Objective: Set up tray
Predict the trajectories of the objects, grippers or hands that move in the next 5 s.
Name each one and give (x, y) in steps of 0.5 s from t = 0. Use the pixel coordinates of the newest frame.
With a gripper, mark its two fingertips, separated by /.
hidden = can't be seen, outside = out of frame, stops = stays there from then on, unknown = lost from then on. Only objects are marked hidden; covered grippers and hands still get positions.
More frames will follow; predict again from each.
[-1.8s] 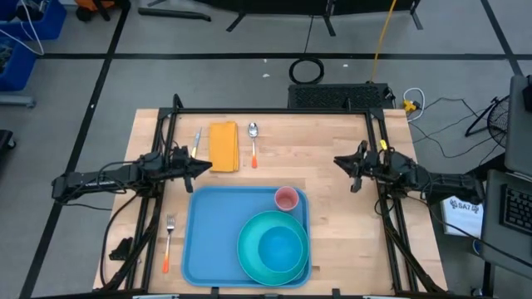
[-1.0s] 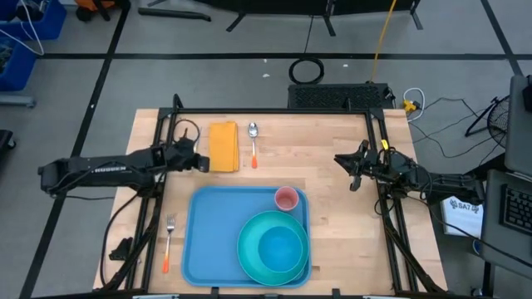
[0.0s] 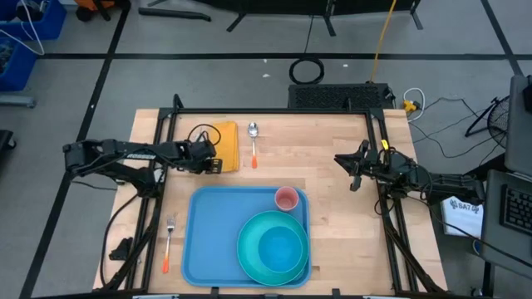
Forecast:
folded yellow napkin: (224, 147) (227, 146) (229, 144) (231, 143) (231, 143) (231, 143) (231, 143) (232, 146) (236, 169) (227, 195) (219, 219)
robot's left gripper: (207, 168)/(214, 169) (221, 163)/(227, 163) (223, 161)/(227, 160) (224, 165)/(226, 165) (221, 164)/(227, 163) (222, 163)/(231, 161) (225, 160)/(230, 160) (228, 162)/(228, 162) (234, 179)/(234, 179) (216, 212)/(216, 212) (207, 235)/(207, 235)

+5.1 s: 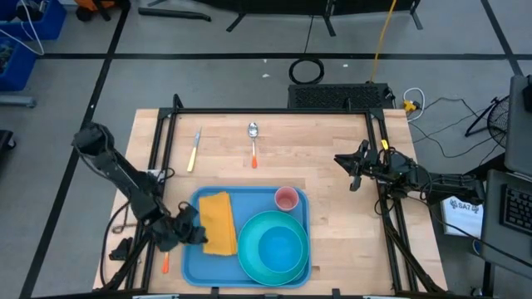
orange-handled fork: (168, 243) (168, 243) (168, 243) (168, 243) (168, 243) (168, 243) (167, 243) (174, 241) (196, 231) (208, 227) (211, 231)
robot's left gripper: (207, 242)/(207, 242) (203, 250)/(205, 250) (202, 258)/(206, 259) (178, 248)/(185, 248) (167, 241)/(175, 241) (164, 238)/(172, 239) (171, 238)/(172, 238) (176, 234)/(176, 234) (199, 225)/(199, 225) (211, 218)/(212, 218) (215, 228)/(216, 228)

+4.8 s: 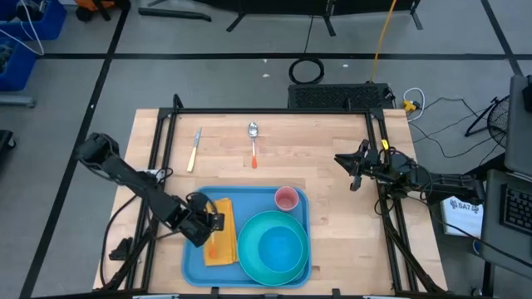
robot's left gripper: (215, 223)/(215, 223) (211, 230)/(212, 230) (207, 227)/(208, 227) (206, 225)/(211, 225) (189, 188)/(197, 188) (187, 164)/(194, 164) (233, 142)/(238, 141) (250, 140)/(256, 140) (253, 145)/(260, 146) (247, 146)/(253, 147) (248, 147)/(248, 147)

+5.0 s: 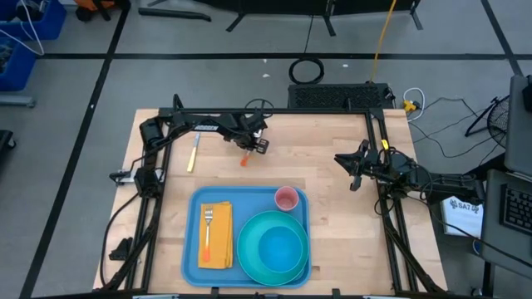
orange-handled spoon: (253, 145) (241, 174) (230, 203) (220, 229) (219, 236) stops
robot's left gripper: (248, 147)/(248, 147) (253, 147)/(253, 147) (234, 201)/(234, 201) (225, 233)/(225, 233) (221, 238)/(222, 238) (219, 236)/(219, 236) (216, 236)/(220, 236) (218, 230)/(224, 231) (187, 185)/(194, 185) (187, 164)/(194, 164) (190, 157)/(196, 157)

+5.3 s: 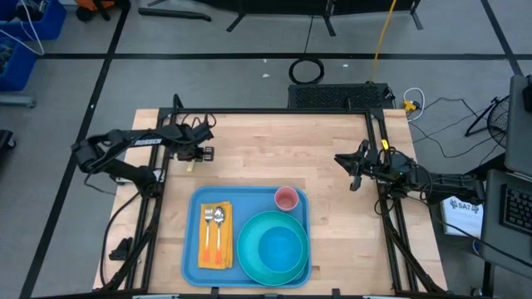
cream-handled knife: (194, 150) (194, 149) (194, 149) (193, 149) (192, 148) (195, 147) (215, 166) (226, 207) (227, 234) stops
robot's left gripper: (191, 159)/(198, 159) (193, 156)/(199, 157) (190, 158)/(196, 159) (186, 157)/(193, 158) (187, 158)/(193, 159) (192, 160)/(195, 160) (213, 178)/(216, 178) (232, 230)/(234, 229) (232, 252)/(234, 251) (224, 251)/(227, 251) (220, 247)/(223, 247)

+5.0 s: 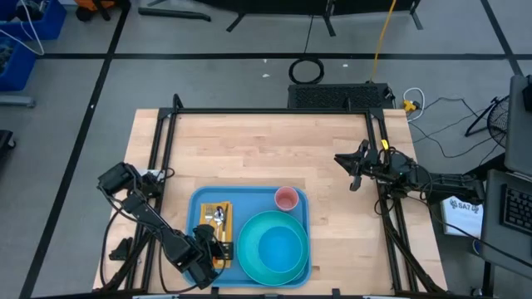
robot's left gripper: (220, 247)/(223, 247) (222, 247)/(231, 247) (227, 243)/(236, 243) (222, 187)/(229, 194) (224, 134)/(229, 144) (210, 129)/(213, 137) (211, 137)/(215, 144) (207, 143)/(211, 150) (206, 148)/(210, 156) stops

